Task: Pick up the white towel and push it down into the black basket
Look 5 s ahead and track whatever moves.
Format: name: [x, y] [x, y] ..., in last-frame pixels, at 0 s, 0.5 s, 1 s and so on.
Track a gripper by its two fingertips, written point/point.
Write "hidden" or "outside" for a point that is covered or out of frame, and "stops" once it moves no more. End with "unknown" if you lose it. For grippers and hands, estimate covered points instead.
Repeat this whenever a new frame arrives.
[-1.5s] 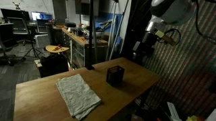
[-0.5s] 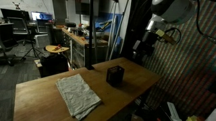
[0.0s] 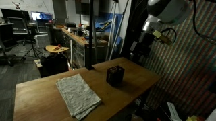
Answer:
gripper: [140, 62]/[132, 60] [129, 58]/[121, 57] [116, 52]/[107, 53] [99, 49]/[89, 51] [90, 47]/[80, 49] [86, 59]/[77, 61] [79, 70]/[70, 74] [80, 78]/[72, 83] [82, 80]/[74, 85] [83, 82]/[76, 87] [82, 83]/[74, 89]

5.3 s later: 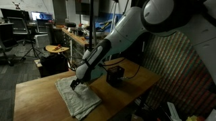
white towel: [78, 96] [78, 96] [78, 96] [79, 96] [83, 96] [89, 94] [97, 87] [109, 75] [113, 73] [115, 72] [115, 73]
gripper: [81, 84]/[73, 89] [81, 84]/[73, 89] [80, 85]/[72, 91] [77, 87]/[74, 90] [79, 88]/[78, 88] [86, 84]/[85, 84] [93, 74]/[92, 75] [107, 62]/[106, 62] [117, 58]/[116, 58] [117, 60]/[116, 60] [120, 62]/[119, 62]

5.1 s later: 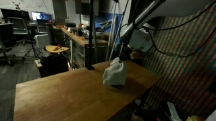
gripper: [120, 63]/[120, 63] [122, 64]/[121, 64] [118, 63]/[117, 63] [113, 67]/[113, 67] [114, 68]/[113, 68] [118, 66]/[117, 66] [117, 67]/[116, 67] [115, 69]/[114, 69] [116, 69]/[115, 69] [117, 71]/[116, 71] [116, 66]/[115, 66]

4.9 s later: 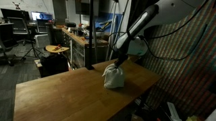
white towel: [114, 77] [113, 73] [113, 74] [114, 75] [114, 76] [114, 77] [113, 78] [112, 78] [110, 78] stops
black basket: hidden [115, 77] hidden hidden hidden hidden hidden [113, 78] [111, 79] stops
gripper: [117, 68]/[116, 69] [113, 62]/[112, 62] [112, 62]/[112, 63] [114, 63]/[114, 64] [115, 67]/[115, 67] [115, 70]/[114, 71] [114, 71]/[114, 71] [113, 69]/[112, 70] [110, 70]/[109, 70] [108, 73]/[108, 73] [108, 75]/[107, 75]

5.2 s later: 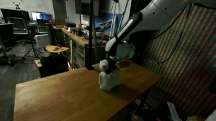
white towel: [109, 77] [110, 79] [112, 80] stops
gripper: [108, 77]/[107, 77] [109, 81]/[108, 81] [111, 81]/[110, 81] [114, 76]/[113, 76] [117, 75]/[112, 75] [119, 75]/[112, 75] [120, 74]/[112, 74] [122, 71]/[114, 71] [126, 72]/[117, 71] [125, 77]/[116, 74] [124, 79]/[115, 76]

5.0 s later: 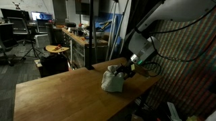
white towel: [113, 80] [113, 80] [113, 80] [113, 80] [112, 80] [112, 80] [112, 80] [113, 79] [114, 78] [114, 77] [114, 76]
gripper: [124, 79]/[115, 76] [126, 82]/[117, 80] [124, 85]/[116, 83] [122, 86]/[114, 85] [119, 89]/[113, 88] [115, 89]/[113, 89] [115, 89]/[115, 89] [117, 86]/[117, 86] [119, 84]/[119, 84] [121, 78]/[121, 78] [122, 76]/[121, 76]

